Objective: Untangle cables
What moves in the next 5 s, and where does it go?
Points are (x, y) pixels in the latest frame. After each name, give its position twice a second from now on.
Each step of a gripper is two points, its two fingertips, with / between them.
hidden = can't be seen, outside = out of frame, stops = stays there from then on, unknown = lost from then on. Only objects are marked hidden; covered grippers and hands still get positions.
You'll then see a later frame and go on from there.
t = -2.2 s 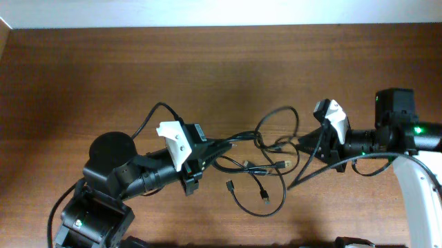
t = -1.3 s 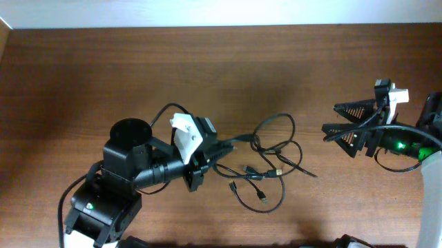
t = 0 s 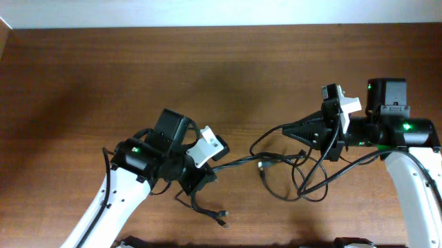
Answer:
black cable 1: (266, 172) (252, 148) (273, 141) (217, 127) (202, 143) (202, 148) (202, 148) (202, 148) (214, 121) (232, 78) (294, 81)
black cable 2: (262, 179) (249, 155) (275, 148) (236, 134) (228, 134) (228, 134) (228, 134) (228, 134) (232, 132) (244, 130) (249, 129)
black cable 3: (256, 185) (228, 169) (271, 152) (215, 130) (204, 135) (204, 138) (204, 138) (204, 138) (213, 126) (234, 143) (239, 149)
robot's left gripper: (216, 178)/(216, 178) (179, 165)/(179, 165) (236, 131)/(236, 131) (177, 102)/(181, 102) (137, 133)/(172, 122) (128, 137)/(162, 124) stops
robot's right gripper: (284, 129)/(284, 129) (339, 113)/(339, 113) (345, 121)/(359, 119) (343, 123)/(361, 121) (340, 126)/(360, 125) (255, 155)/(271, 146) (223, 163)/(243, 151) (207, 169)/(223, 159) (229, 134)/(229, 134) (253, 56)/(253, 56) (238, 16)/(238, 16)

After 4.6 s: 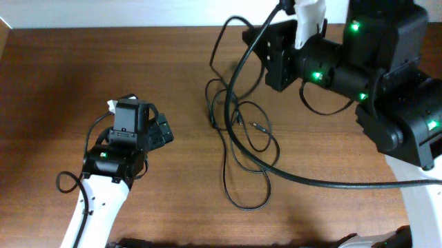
black cable 1: (236, 69) (309, 84) (381, 99) (437, 112) (428, 114) (418, 117) (410, 118) stops
black cable 2: (247, 130) (250, 129) (252, 128) (254, 127) (253, 126) (252, 126) (255, 122) (273, 107) (271, 62) (260, 107) (316, 52)
black cable 3: (238, 148) (239, 149) (240, 150) (241, 150) (241, 150) (241, 150) (241, 150) (243, 152) (246, 147) stops
robot's right gripper: (247, 35)/(247, 35) (218, 6)/(218, 6) outside outside outside (309, 90)/(336, 95) (275, 138)/(275, 138) (289, 86)/(290, 86) (290, 7)/(290, 7) (255, 71)/(255, 71) outside

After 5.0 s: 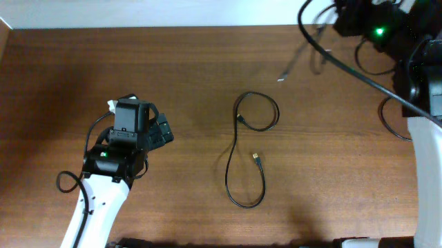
black cable 2: (316, 52) (399, 95) stops
black cable 3: (249, 147) (249, 147) (249, 147) (249, 147) (249, 147) (248, 140) (287, 90) hidden (407, 178) stops
robot's right gripper: outside (411, 42)/(411, 42) (375, 64)/(407, 74) (339, 62)/(372, 67) (225, 159)/(251, 154) (223, 177)/(223, 177) (344, 92)/(345, 92) outside (421, 126)/outside (282, 97)/(313, 95) (267, 99)/(300, 95)

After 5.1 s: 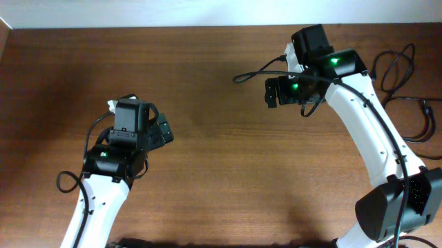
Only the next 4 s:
robot's left gripper: (128, 137)/(162, 124) (132, 139)/(164, 127) (140, 150)/(175, 155) (135, 148)/(171, 154) stops
robot's right gripper: (267, 99)/(300, 95) (267, 99)/(300, 95) (268, 99)/(301, 95) (268, 98)/(301, 95) (275, 95)/(310, 91) (306, 133)/(341, 132) (308, 153)/(344, 147) stops

